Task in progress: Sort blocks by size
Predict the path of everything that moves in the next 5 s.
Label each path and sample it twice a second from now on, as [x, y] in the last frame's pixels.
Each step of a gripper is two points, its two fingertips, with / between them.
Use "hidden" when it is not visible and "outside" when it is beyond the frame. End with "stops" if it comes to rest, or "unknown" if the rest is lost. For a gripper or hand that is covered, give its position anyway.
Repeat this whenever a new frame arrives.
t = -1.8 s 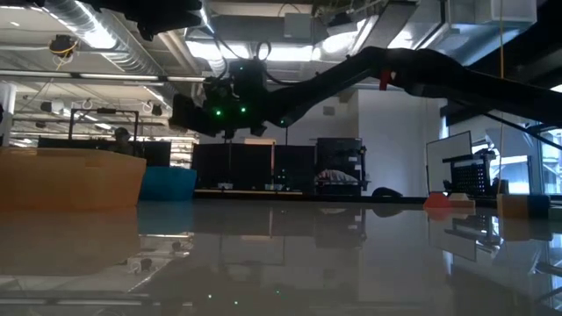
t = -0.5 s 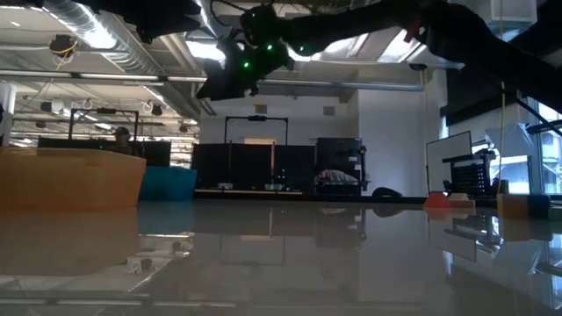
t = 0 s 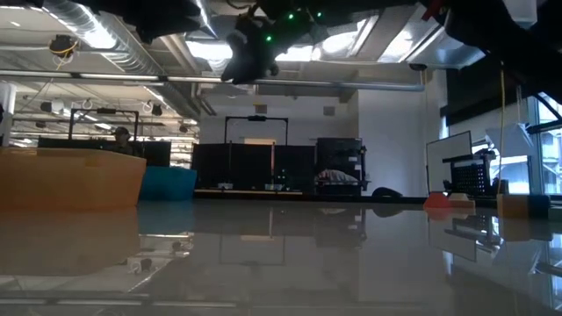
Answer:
dark blue block: [538, 206] [538, 206] [538, 206] [538, 206] [538, 206] [538, 206] [538, 206] [538, 206] [538, 206] [509, 195] [437, 165]
robot's left gripper: [200, 27]/[200, 14] [199, 32]/[199, 19] [198, 34]/[198, 22] stops
robot's right gripper: [222, 80]/[232, 84] [244, 82]/[253, 85] [265, 81]/[273, 84] [316, 78]/[323, 82] [376, 71]/[380, 83] [471, 79]/[472, 95] [505, 127]/[505, 127] [536, 175]/[539, 167] [538, 208]/[543, 201] [546, 211]/[548, 207] [500, 177]/[502, 175]

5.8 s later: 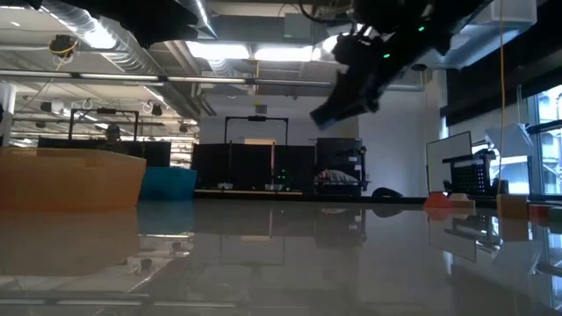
dark blue block: [322, 118] [277, 117] [232, 116] [196, 113] hidden hidden hidden hidden hidden hidden hidden
robot's left gripper: [198, 34]/[198, 23] [199, 31]/[199, 19] [198, 28]/[199, 14] [196, 10]/outside [196, 10]/outside [197, 8]/outside [197, 8]/outside [197, 8]/outside [197, 8]/outside [197, 12]/outside [202, 19]/[203, 7]
robot's right gripper: [316, 119]/[321, 124] [270, 112]/[276, 118] [225, 112]/[232, 118] [188, 108]/[196, 112] [186, 121]/[193, 125] [191, 126]/[198, 130] [191, 128]/[198, 133] [176, 123]/[185, 129] [176, 113]/[189, 120] [225, 88]/[235, 93] [291, 56]/[296, 62]

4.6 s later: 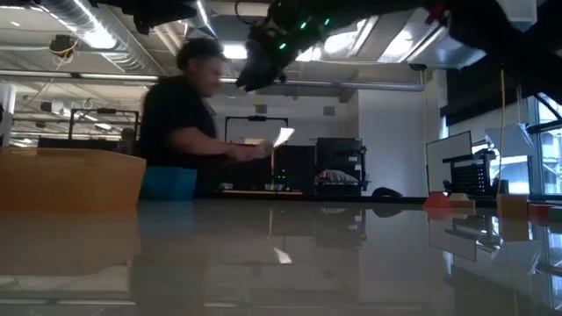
robot's left gripper: [197, 12]/outside [202, 19]/[203, 6] [202, 19]/[203, 6] [202, 20]/[203, 8] [202, 23]/[203, 12] stops
robot's right gripper: [237, 84]/[245, 89] [302, 53]/[307, 60] [380, 59]/[384, 68] [436, 65]/[440, 78] [494, 141]/[507, 149] [498, 170]/[520, 179] [491, 170]/[521, 179] [483, 171]/[516, 179] [450, 157]/[477, 164] [425, 180]/[447, 181] [419, 188]/[441, 188]

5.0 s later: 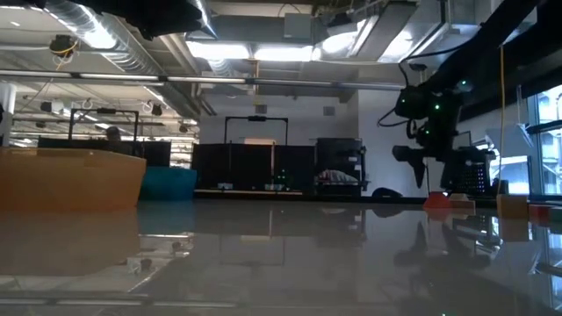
blue block: hidden hidden hidden hidden [415, 198] [383, 175] [342, 146] [300, 121] [248, 117] [211, 118] hidden
robot's left gripper: [201, 26]/[202, 16] [201, 26]/[202, 17] [201, 26]/[202, 17] [201, 25]/[202, 16] [201, 26]/[201, 17] [201, 26]/[201, 17] [201, 21]/[202, 10] [200, 11]/outside [200, 10]/outside [200, 6]/outside [201, 5]/outside
robot's right gripper: [419, 188]/[441, 188] [419, 188]/[441, 189] [420, 195]/[442, 193] [410, 197]/[431, 195] [401, 196]/[422, 196] [403, 203]/[414, 203] [359, 168]/[368, 170] [290, 120]/[296, 125] [235, 117]/[241, 122] [194, 116]/[201, 122] [169, 123]/[176, 128]

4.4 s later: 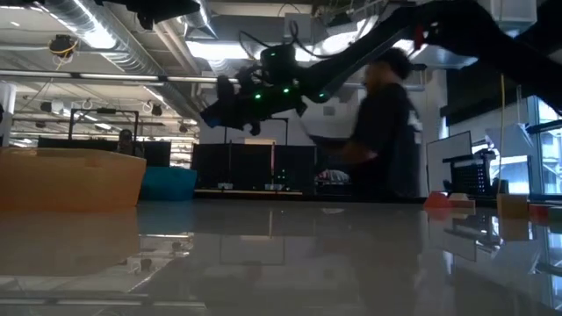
robot's left gripper: [200, 6]/outside [201, 4]/outside [201, 3]/outside [200, 1]/outside outside [199, 4]/outside [207, 24]/[207, 14] [207, 22]/[207, 13] [207, 24]/[207, 14] [206, 28]/[206, 18] [205, 29]/[205, 20]
robot's right gripper: [200, 116]/[207, 121] [173, 120]/[179, 126] [166, 112]/[176, 118] [159, 108]/[175, 115] [209, 74]/[218, 80] [296, 39]/[298, 50] [342, 36]/[342, 48] [412, 77]/[416, 80] [480, 137]/[497, 135] [495, 167]/[522, 165] [533, 163]/[560, 166]

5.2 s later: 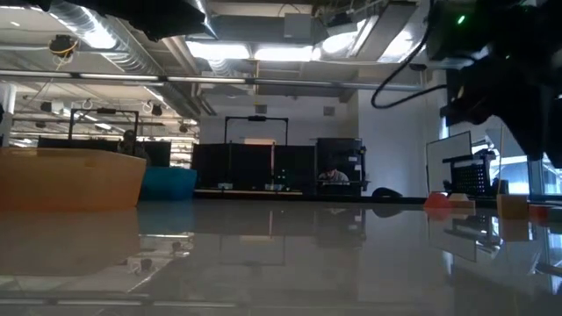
yellow-green block: hidden hidden hidden hidden hidden hidden [513, 176] [394, 151] [276, 126] [208, 117] [180, 118]
robot's left gripper: [205, 29]/[205, 20] [205, 30]/[206, 18] [205, 31]/[205, 18] [205, 32]/[205, 19] [204, 33]/[205, 20] [203, 36]/[204, 22] [204, 34]/[205, 19] [206, 28]/[207, 13] [207, 23]/[208, 8] stops
robot's right gripper: [543, 158]/outside outside outside outside outside outside [524, 186]/[517, 190] [325, 126]/[328, 130] [246, 121]/[251, 126] [195, 113]/[202, 118] [170, 124]/[178, 128]

